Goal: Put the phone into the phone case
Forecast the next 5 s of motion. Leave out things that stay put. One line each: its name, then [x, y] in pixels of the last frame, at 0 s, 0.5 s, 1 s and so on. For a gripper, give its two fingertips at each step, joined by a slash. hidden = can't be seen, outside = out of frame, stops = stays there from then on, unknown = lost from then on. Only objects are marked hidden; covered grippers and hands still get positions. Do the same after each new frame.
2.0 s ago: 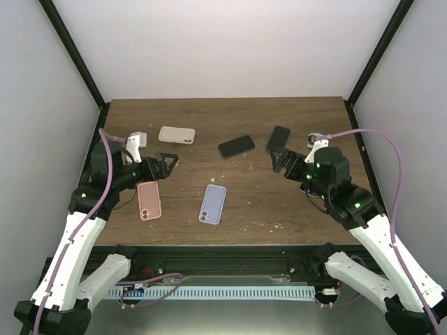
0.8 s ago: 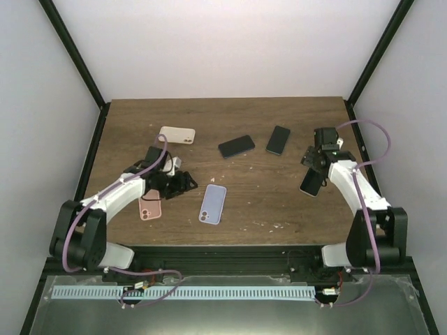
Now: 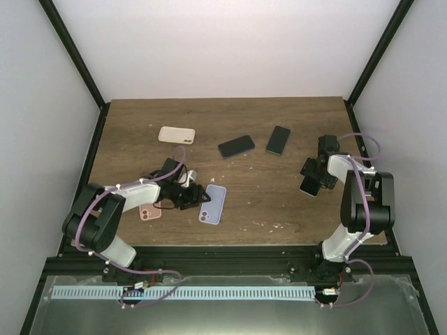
lavender phone case: [212, 204] [223, 208] [224, 209] [224, 209] [225, 207] [227, 203] stops
black phone with silver edge: [312, 181] [312, 181] [313, 181] [303, 181] [287, 181] [274, 186] [255, 193] [231, 198] [226, 198] stops
robot's left gripper: [199, 204]/[210, 200] [212, 207]/[222, 203] [210, 204]/[222, 204] [210, 199]/[219, 200] [220, 196]/[222, 197] [219, 192]/[220, 192] [205, 194]/[217, 190] [189, 189]/[208, 182] [190, 194]/[206, 188] [198, 193]/[209, 189] [202, 194]/[211, 191]
robot's right gripper: [307, 172]/[326, 182] [306, 173]/[326, 183] [306, 174]/[323, 182] [296, 174]/[314, 180] [279, 176]/[297, 181] [267, 182]/[285, 186] [245, 190]/[262, 194] [218, 193]/[235, 196] [217, 196]/[234, 200] stops

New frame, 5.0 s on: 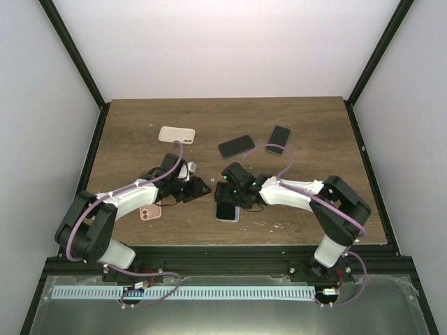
robot's left gripper: [202, 194]/[210, 191] [207, 198]/[213, 196] [214, 202]/[218, 201] [219, 200]/[219, 200] [221, 199]/[221, 199] [221, 194]/[225, 193] [223, 190]/[223, 190] [222, 189]/[223, 188] [217, 197]/[221, 196] [218, 199]/[221, 198] [212, 199]/[214, 199]
robot's right gripper: [215, 196]/[236, 201] [222, 192]/[238, 195] [233, 200]/[243, 202] [233, 202]/[240, 203] [233, 202]/[240, 203] [236, 197]/[243, 199] [235, 197]/[241, 198] [233, 195]/[239, 195] [233, 196]/[242, 197] [230, 196]/[238, 199] [225, 195]/[232, 200]

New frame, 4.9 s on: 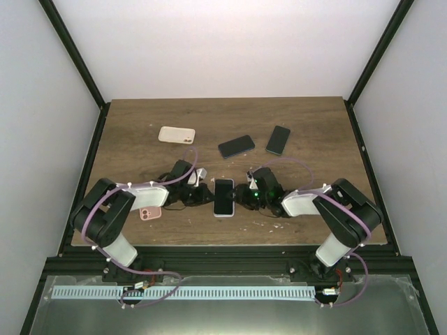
lavender phone case: [224, 198] [221, 198] [219, 197] [219, 197] [216, 187] [216, 182] [215, 185] [214, 186] [213, 188] [212, 189] [213, 181]
black phone with silver edge: [223, 197] [221, 198] [219, 196] [218, 197] [216, 187] [216, 182] [215, 185] [214, 186] [213, 188] [212, 189] [213, 181]
robot's left gripper: [214, 199]/[215, 199] [211, 200]/[213, 199] [210, 200]/[212, 199] [211, 200]/[212, 200] [200, 178]/[208, 175] [201, 176]/[203, 173] stops
robot's right gripper: [226, 195]/[233, 199] [224, 195]/[230, 200] [221, 194]/[226, 199] [223, 200]/[225, 202] [221, 191]/[222, 192] [224, 185]/[224, 185] [222, 189]/[221, 189] [221, 190]/[221, 190] [220, 192]/[220, 192] [220, 194]/[220, 194] [220, 184]/[220, 184]

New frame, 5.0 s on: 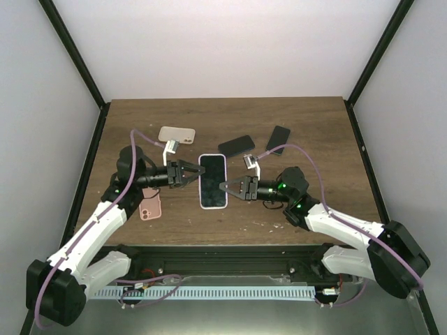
lavender phone case: [213, 181] [214, 172] [215, 170] [221, 161] [221, 162] [221, 165] [233, 173] [260, 181] [272, 192] [276, 194] [277, 195]
black phone with silver edge: [213, 181] [214, 172] [215, 170] [221, 161] [221, 162] [221, 165] [233, 172] [260, 180] [272, 191] [276, 194] [277, 195]
pink phone case: [149, 200] [149, 200] [149, 200] [149, 200] [149, 200] [149, 200] [149, 200] [149, 200] [150, 200] [155, 195] [166, 191]
robot's left gripper: [203, 173]/[205, 170] [204, 178]/[204, 178] [203, 180]/[204, 178] [203, 185]/[204, 182] [205, 183]/[205, 182] [205, 185]/[205, 184] [195, 184]/[205, 178] [172, 188]/[188, 179] [149, 196]/[164, 185] [160, 192]/[168, 186] [175, 192]/[181, 188]
robot's right gripper: [220, 186]/[220, 186] [221, 177]/[221, 178] [221, 175]/[221, 175] [225, 167]/[226, 168] [224, 168]/[225, 168] [225, 170]/[225, 171] [230, 177]/[231, 177] [263, 183]/[264, 184] [275, 193]/[278, 195] [276, 186]/[286, 193] [280, 165]/[293, 173]

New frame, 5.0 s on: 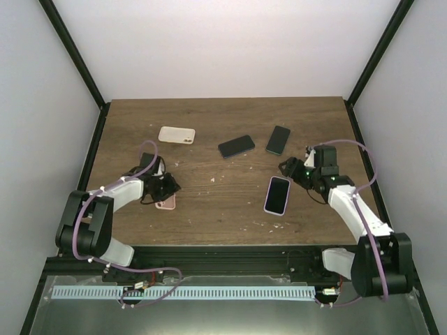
pink phone case: [166, 191] [175, 194] [178, 195] [178, 195] [183, 196] [189, 194] [190, 194] [193, 193] [200, 196] [205, 199] [205, 200]
black phone with teal edge: [278, 140] [278, 140] [277, 140] [277, 140] [278, 141] [278, 152] [279, 166] [266, 169] [242, 177] [217, 187] [205, 192]
robot's left gripper: [175, 192]/[181, 188] [183, 192]/[192, 185] [160, 196]/[173, 186] [162, 199]/[174, 189] [172, 203]/[183, 194] [182, 202]/[192, 194] [175, 197]/[185, 190] [180, 188]/[184, 186] [190, 191]/[192, 190] [195, 198]/[196, 196] [195, 197]/[195, 197]
robot's right gripper: [280, 165]/[293, 174] [282, 146]/[299, 156] [269, 136]/[291, 145] [268, 140]/[289, 145] [269, 139]/[286, 143] [270, 150]/[288, 153] [271, 165]/[288, 169] [259, 166]/[277, 169] [233, 177]/[250, 177] [209, 191]/[226, 189] [197, 194]/[212, 191]

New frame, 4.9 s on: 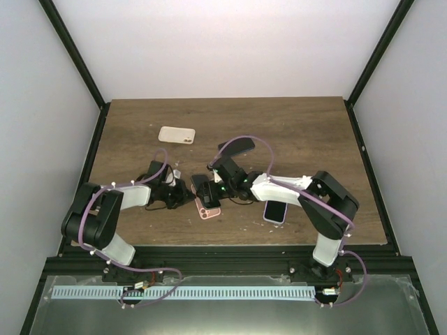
black phone with teal edge: [205, 191] [203, 193] [204, 196] [205, 197] [206, 197] [208, 193] [212, 195] stops
robot's right gripper: [197, 194]/[213, 191] [194, 197]/[210, 193] [195, 199]/[212, 195] [197, 198]/[214, 194] [198, 198]/[215, 194] [199, 196]/[216, 193] [203, 196]/[221, 192] [206, 198]/[223, 195] [206, 198]/[223, 195] [205, 197]/[223, 195] [202, 196]/[220, 192]

